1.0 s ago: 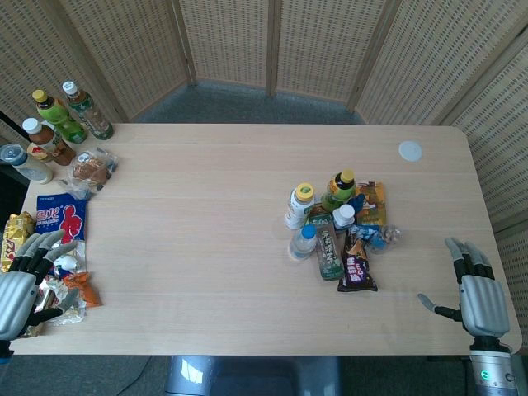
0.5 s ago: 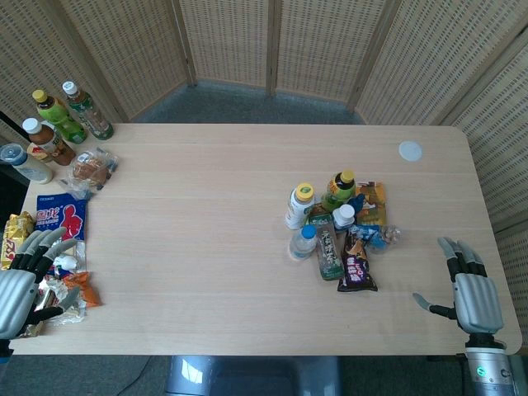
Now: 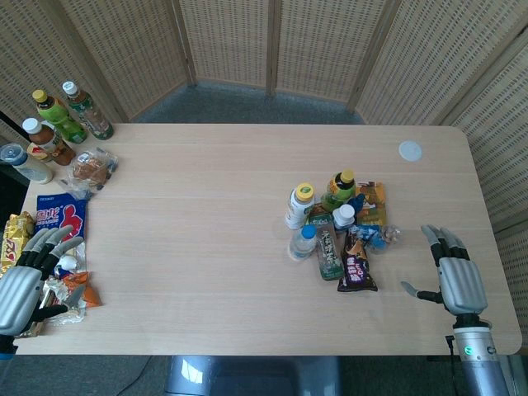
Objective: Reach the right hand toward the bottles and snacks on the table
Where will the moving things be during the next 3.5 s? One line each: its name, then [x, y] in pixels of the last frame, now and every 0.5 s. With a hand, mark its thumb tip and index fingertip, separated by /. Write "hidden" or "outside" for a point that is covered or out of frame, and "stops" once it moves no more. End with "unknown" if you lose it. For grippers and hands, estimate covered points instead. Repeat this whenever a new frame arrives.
small clear bottle with blue cap: [384, 238] [384, 238] [384, 238] [384, 238] [385, 239] [390, 238] [397, 232] [402, 225]
right robot hand: [402, 282]/[422, 226] [378, 258]/[389, 203] [370, 257]/[382, 206] [373, 252]/[383, 203] [372, 249]/[382, 212] [376, 249]/[385, 226] [383, 243]/[392, 220] [389, 236]/[397, 211]

